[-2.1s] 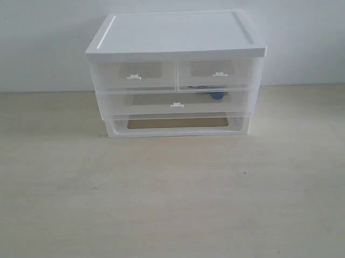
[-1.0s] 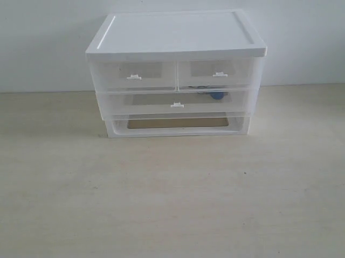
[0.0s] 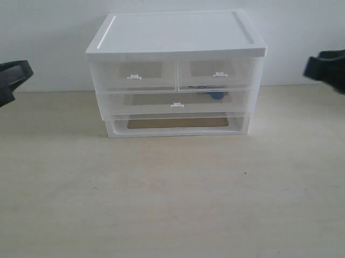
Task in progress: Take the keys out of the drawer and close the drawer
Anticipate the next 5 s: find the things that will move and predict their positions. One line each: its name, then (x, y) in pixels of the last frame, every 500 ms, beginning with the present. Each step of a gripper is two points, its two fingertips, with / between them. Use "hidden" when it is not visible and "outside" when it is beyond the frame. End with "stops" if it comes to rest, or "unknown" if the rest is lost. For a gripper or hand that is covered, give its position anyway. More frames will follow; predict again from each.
robot's left gripper: (29, 65)/(30, 65) (107, 82)/(108, 82) (106, 78)/(107, 79) stops
robot's right gripper: (326, 59)/(326, 59) (210, 110)/(212, 109) (173, 130)/(180, 109) (180, 122)/(182, 101) (178, 122)/(178, 102) (177, 107)/(177, 107) (176, 123)/(179, 106) (175, 115)/(176, 102) (175, 112)/(175, 111) (179, 140)/(179, 140) (167, 136)/(168, 132)

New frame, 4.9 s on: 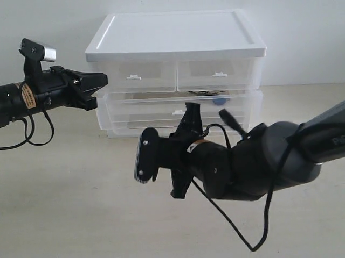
keys with blue fob: (210, 97) (210, 97) hidden hidden (213, 101) (220, 114) (220, 114) (219, 117) (218, 116) stops
wide clear plastic drawer: (179, 106) (179, 106) (179, 106) (178, 108) (180, 110) (186, 121) (186, 121) (183, 123) (181, 122) stops
robot's right gripper: (165, 145)/(165, 144) (162, 105)/(173, 84) (193, 114)/(197, 94) (193, 120)/(196, 100) (200, 112)/(199, 110) (207, 130)/(206, 128) (204, 140)/(205, 122) (186, 124)/(188, 107) (221, 93)/(235, 75) (215, 106)/(228, 90) (204, 96)/(219, 82)

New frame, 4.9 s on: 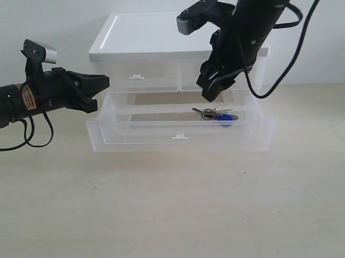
keys with blue fob: (217, 116) (217, 116) (217, 116) (214, 116) (216, 117) (218, 118) (216, 126) (219, 127) (226, 121) stops
wide clear plastic drawer: (181, 121) (181, 121) (181, 122) (180, 122) (179, 123) (179, 123) (176, 126) (179, 127) (190, 123) stops
white plastic drawer cabinet: (180, 74) (180, 74) (180, 74) (180, 74) (180, 74) (180, 74) (180, 77) (184, 77) (190, 75) stops
robot's left gripper: (108, 80)/(109, 81) (120, 72)/(121, 73) (119, 72)/(121, 73) (119, 72)/(121, 73) (119, 72)/(121, 73) (119, 72)/(121, 73) (119, 72)/(121, 73) (119, 72)/(121, 73) (130, 88)/(131, 90) (146, 87)/(154, 112) (150, 114)/(156, 140)
robot's right gripper: (203, 99)/(218, 84) (203, 115)/(219, 102) (207, 124)/(227, 107) (206, 127)/(219, 117) (218, 113)/(218, 113) (204, 123)/(217, 111) (204, 137)/(204, 137) (229, 108)/(230, 108) (229, 86)/(229, 86) (228, 87)/(228, 87) (224, 84)/(224, 84)

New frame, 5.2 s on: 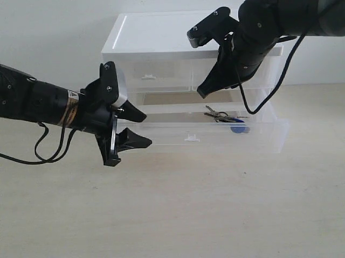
keys with blue fob: (228, 119) (230, 121) (229, 128) (228, 129) (227, 130) (224, 129) (224, 130) (224, 131) (221, 126) (218, 120) (209, 93)
wide clear plastic drawer: (192, 123) (195, 126) (193, 132) (192, 133) (190, 133) (186, 131) stops
robot's left gripper: (146, 119)/(151, 144) (153, 136)/(154, 139) (145, 143)/(145, 146) (143, 119)/(148, 154) (134, 82)/(135, 84) (131, 77)/(133, 78) stops
robot's right gripper: (224, 85)/(225, 84) (224, 85)/(224, 85) (222, 84)/(222, 84) (222, 84)/(222, 84) (221, 85)/(221, 84) (214, 91)/(214, 91) (217, 115)/(224, 110) (206, 139)/(225, 126) (227, 134)/(236, 126) (223, 119)/(224, 118) (217, 73)/(218, 73)

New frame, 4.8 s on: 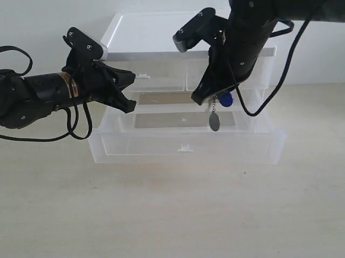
keys with blue fob: (217, 105) (192, 71) hidden (183, 203) (181, 228) (188, 216) (195, 204) stops
wide clear plastic drawer: (186, 131) (186, 131) (186, 131) (186, 131) (186, 131) (186, 131) (186, 131) (186, 131) (186, 131) (188, 119) (188, 110)
robot's left gripper: (131, 76)/(133, 77) (131, 76)/(133, 77) (131, 76)/(133, 77) (131, 76)/(133, 77) (131, 76)/(133, 77) (132, 76)/(133, 78) (131, 77)/(133, 78) (129, 39)/(130, 40) (115, 102)/(117, 103) (67, 89)/(69, 90) (60, 91)/(62, 92)
robot's right gripper: (218, 93)/(219, 92) (191, 45)/(192, 44) (180, 165)/(181, 164) (174, 185)/(176, 182) (185, 209)/(187, 206) outside (183, 215)/(183, 215) (178, 197)/(178, 197) (204, 160)/(204, 160) (222, 122)/(222, 122) (202, 105)/(202, 105)

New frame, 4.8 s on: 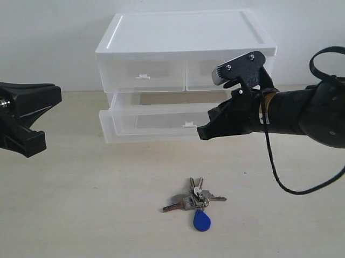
wide clear plastic drawer: (188, 114) (187, 106) (186, 100) stops
robot's left gripper: (60, 91)/(62, 92) (59, 91)/(62, 93) (59, 92)/(61, 93) (59, 94)/(62, 95) (65, 110)/(67, 111) (63, 107)/(65, 108) outside outside outside outside outside
robot's right gripper: (212, 115)/(212, 115) (196, 98)/(196, 98) (204, 97)/(205, 97) (204, 79)/(204, 79) (213, 116)/(214, 116) (222, 91)/(222, 91) outside outside outside outside outside

